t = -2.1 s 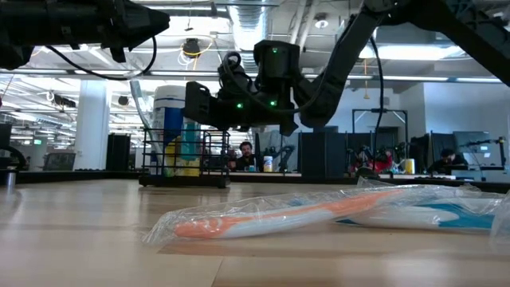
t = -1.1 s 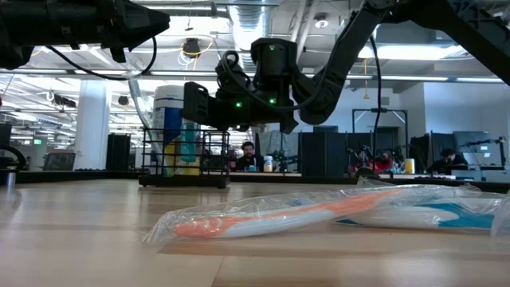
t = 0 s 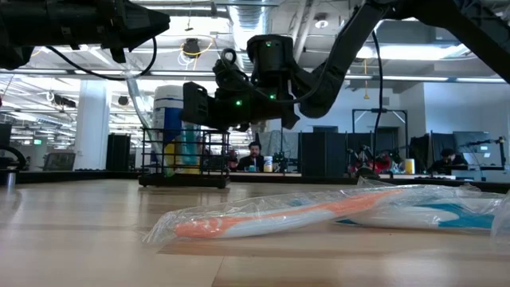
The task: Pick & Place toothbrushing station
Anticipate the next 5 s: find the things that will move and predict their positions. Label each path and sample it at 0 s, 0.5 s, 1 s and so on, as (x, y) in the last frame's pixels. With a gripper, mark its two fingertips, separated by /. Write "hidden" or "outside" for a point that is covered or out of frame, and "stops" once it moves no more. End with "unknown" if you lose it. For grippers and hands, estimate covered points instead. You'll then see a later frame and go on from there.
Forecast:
small teal bottle: (189, 139) (190, 135) (191, 131) (190, 129) (188, 131) (183, 138) stops
robot's right gripper: (183, 123)/(188, 124) (183, 123)/(189, 124) (182, 113)/(187, 114) (183, 104)/(188, 106) (180, 103)/(185, 106) (176, 114)/(182, 116) (176, 116)/(182, 118) (175, 117)/(182, 119) (173, 116)/(180, 118) stops

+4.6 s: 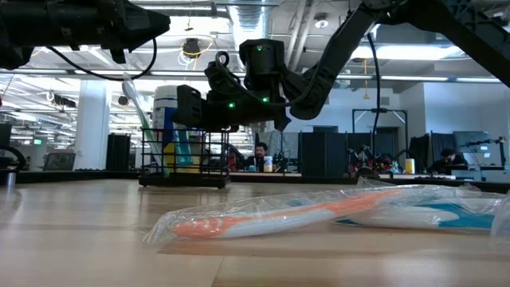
small teal bottle: (182, 141) (182, 141) (183, 144) (187, 155) stops
robot's right gripper: (170, 117)/(177, 119) (169, 116)/(176, 118) (169, 116)/(177, 119) (169, 117)/(180, 121) (175, 104)/(185, 108) (200, 102)/(208, 105) (266, 103)/(270, 107) (349, 118)/(349, 120) (427, 122)/(423, 124) outside outside

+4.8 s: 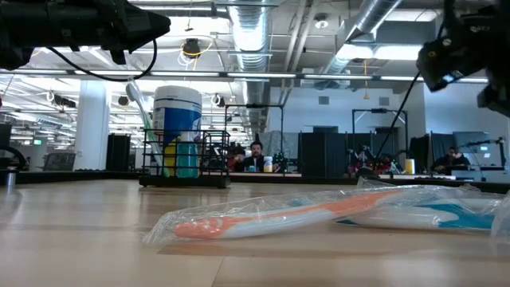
wrapped green toothbrush: (442, 199) (442, 199) (457, 199) (457, 198) (431, 147) (399, 109) (363, 80) (327, 50) (311, 32) (296, 14) (268, 5)
robot's left gripper: (170, 26)/(170, 21) (170, 26)/(170, 21) (170, 26)/(170, 21) (170, 26)/(170, 21) (170, 26)/(170, 21) (182, 10)/(181, 2) outside (247, 17)/(246, 5) (278, 38)/(277, 26) (273, 37)/(272, 24) (266, 22)/(265, 9)
robot's right gripper: outside outside outside outside outside (437, 107)/(437, 107) (397, 89)/(397, 89) (361, 66)/(361, 66) (340, 53)/(340, 53) (310, 27)/(310, 27) (288, 24)/(288, 24)

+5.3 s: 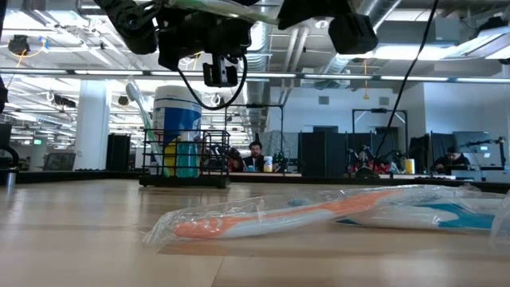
wrapped green toothbrush: (241, 12) (232, 7) (225, 3) (221, 3) (219, 8) (214, 14) (185, 13) (183, 22) (187, 39) (181, 53) (175, 66)
robot's left gripper: (259, 14)/(258, 1) (257, 13)/outside (257, 13)/outside (255, 7)/(255, 5) (254, 9)/(254, 8) (251, 5)/(251, 3) (208, 1)/(208, 0) (197, 20)/(197, 19) (195, 36)/(195, 35) (187, 43)/(188, 42) (180, 51)/(180, 50)
robot's right gripper: (280, 22)/(280, 22) (277, 7)/(277, 7) (264, 10)/(264, 10) (263, 10)/(263, 10) (266, 9)/(263, 0) (273, 9)/outside (279, 21)/(278, 11) (277, 28)/(276, 19) stops

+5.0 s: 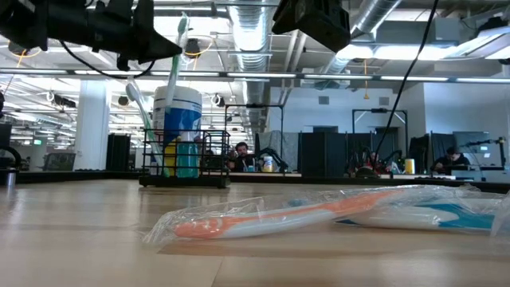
wrapped green toothbrush: (175, 66) (171, 74) (166, 82) (171, 87) (172, 88) (172, 87) (172, 87) (171, 88) (172, 96) (174, 106) (174, 110)
robot's left gripper: (180, 51)/(180, 50) (174, 56)/(175, 56) (171, 66)/(171, 66) (175, 70)/(176, 70) (176, 73)/(178, 72) (176, 72)/(178, 71) (176, 71)/(178, 70) (174, 72)/(178, 70) (174, 72)/(178, 70) (173, 68)/(177, 67) (170, 72)/(175, 71)

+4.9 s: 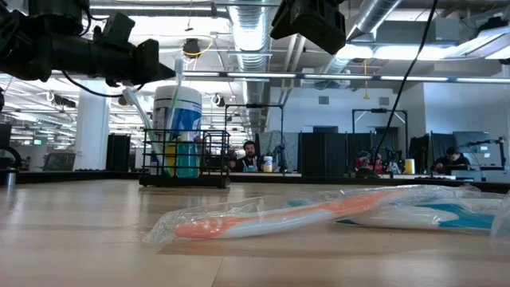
wrapped green toothbrush: (174, 108) (173, 117) (172, 126) (171, 132) stops
wrapped orange toothbrush: (312, 214) (312, 214) (312, 214) (312, 214) (312, 214) (312, 214) (316, 212) (326, 208) (327, 191) (317, 155) (296, 109)
robot's left gripper: (171, 74)/(175, 72) (165, 75)/(171, 73) (162, 66)/(169, 63) (172, 35)/(176, 30) (181, 30)/(183, 23) (182, 26)/(183, 18) (183, 27)/(183, 19) (183, 28)/(183, 20) (183, 28)/(183, 20) (183, 28)/(183, 19) (188, 25)/(187, 14)
robot's right gripper: (274, 35)/(275, 27) (274, 36)/(275, 28) (273, 40)/(274, 32) (295, 92)/(293, 90) (357, 95)/(347, 100) (406, 101)/(391, 107) (441, 173)/(421, 173) (443, 209)/(422, 205) (426, 197)/(424, 197) (397, 145)/(396, 145) (354, 105)/(354, 105)

